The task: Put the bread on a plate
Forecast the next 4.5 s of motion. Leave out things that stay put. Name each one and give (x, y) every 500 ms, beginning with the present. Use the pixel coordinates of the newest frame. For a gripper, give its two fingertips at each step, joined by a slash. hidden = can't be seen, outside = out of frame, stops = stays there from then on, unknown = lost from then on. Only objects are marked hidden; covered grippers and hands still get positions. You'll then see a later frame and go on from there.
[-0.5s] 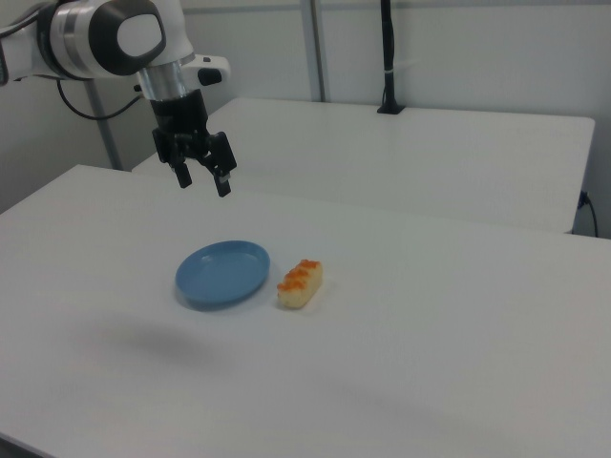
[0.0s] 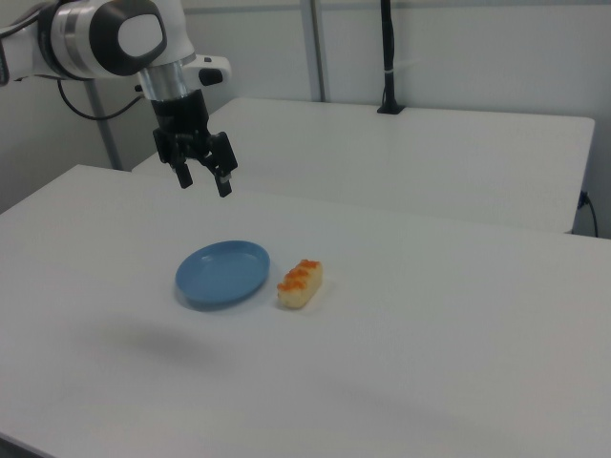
bread with orange topping: (300, 283) (300, 283) (300, 283) (300, 283) (300, 283) (296, 277) (292, 269) (269, 259) (232, 254) (227, 263)
gripper: (227, 194)/(191, 187) (241, 196)/(201, 192) (291, 231)/(250, 227) (324, 275)/(286, 268) (324, 284)/(287, 274) (322, 286)/(287, 276) (315, 285)/(302, 281) (280, 259)/(266, 255) (226, 262)/(212, 259) (235, 265)/(217, 261)

